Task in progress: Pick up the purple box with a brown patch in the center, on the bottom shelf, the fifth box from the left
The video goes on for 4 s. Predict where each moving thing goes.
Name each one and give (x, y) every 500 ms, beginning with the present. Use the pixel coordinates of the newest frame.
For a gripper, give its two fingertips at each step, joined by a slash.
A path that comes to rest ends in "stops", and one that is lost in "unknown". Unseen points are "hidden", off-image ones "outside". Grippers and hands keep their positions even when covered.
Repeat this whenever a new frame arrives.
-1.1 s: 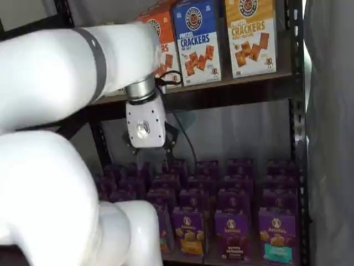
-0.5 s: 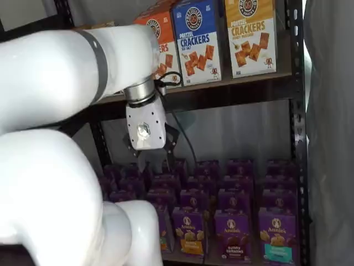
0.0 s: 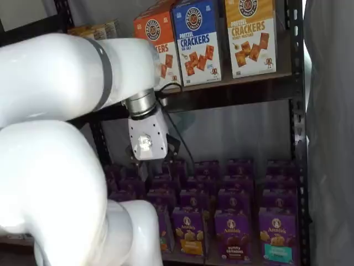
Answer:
gripper: (146, 176)/(173, 174) (150, 187)/(176, 186) (155, 199)/(180, 199) (160, 210)/(184, 210) (166, 219)/(190, 220) (177, 227)/(200, 228) (185, 231)/(208, 232) (190, 229)/(212, 230) (196, 223)/(217, 224)

